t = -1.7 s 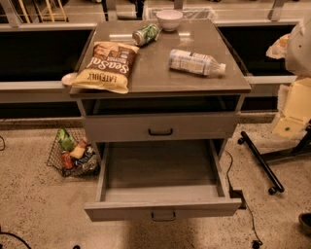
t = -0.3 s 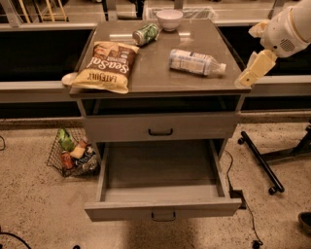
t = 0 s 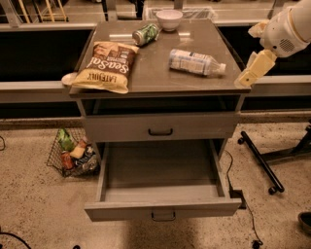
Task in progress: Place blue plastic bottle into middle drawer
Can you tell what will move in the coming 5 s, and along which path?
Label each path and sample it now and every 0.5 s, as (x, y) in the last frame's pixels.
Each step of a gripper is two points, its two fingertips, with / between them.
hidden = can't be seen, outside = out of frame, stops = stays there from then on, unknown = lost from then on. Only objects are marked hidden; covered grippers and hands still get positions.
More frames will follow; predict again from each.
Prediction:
clear plastic bottle with blue-white label: (196, 63) (196, 63) (196, 63) (196, 63) (196, 63) (196, 63) (196, 63) (192, 60) (186, 58) (180, 60) (179, 61)
robot gripper with yellow fingers: (237, 85)/(249, 32) (221, 78)/(238, 31) (207, 76)/(226, 35) (197, 76)/(217, 40) (192, 75)/(212, 42) (190, 76)/(207, 48) (189, 76)/(202, 53) (189, 71)/(197, 55) (184, 70)/(193, 52) (179, 73)/(188, 53) (178, 74)/(188, 54)

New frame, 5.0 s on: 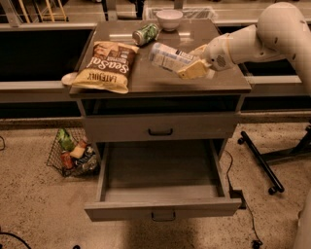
clear plastic bottle with blue-white label: (179, 61) (172, 81) (166, 106) (163, 125) (161, 126) (162, 148) (162, 162) (163, 169) (169, 174) (176, 174) (180, 174)
robot gripper with yellow fingers: (178, 74)/(188, 54) (172, 94)/(180, 71) (166, 119)/(174, 95) (163, 139)/(170, 115) (162, 140)/(169, 116) (163, 160)/(168, 138) (162, 173)/(167, 152) (163, 181)/(168, 161) (168, 184)/(175, 167) (174, 184)/(181, 169) (177, 183)/(185, 169)

